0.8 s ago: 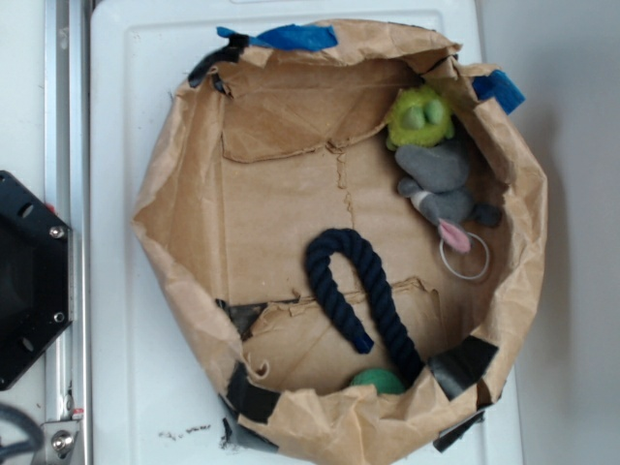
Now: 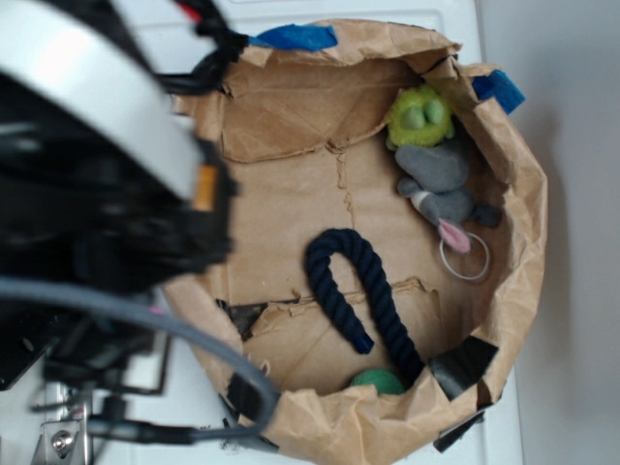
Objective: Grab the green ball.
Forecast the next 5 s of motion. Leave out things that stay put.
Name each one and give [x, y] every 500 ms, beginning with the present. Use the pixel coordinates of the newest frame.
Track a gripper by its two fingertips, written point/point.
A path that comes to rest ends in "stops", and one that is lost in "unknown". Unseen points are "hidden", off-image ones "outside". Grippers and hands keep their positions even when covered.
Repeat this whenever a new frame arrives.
green ball: [377, 393] [377, 393] [377, 393] [377, 393] [377, 393] hidden hidden hidden hidden [387, 382] [388, 285]
robot's right gripper: [191, 194]/[167, 333] [285, 179]/[247, 305] [320, 187]/[275, 298] [395, 191]/[333, 269] [396, 261]/[322, 315] [399, 332]/[316, 367] [409, 370]/[324, 396] [419, 403]/[335, 426] [404, 418]/[342, 435] [403, 389]/[354, 407] [403, 270]/[370, 298]

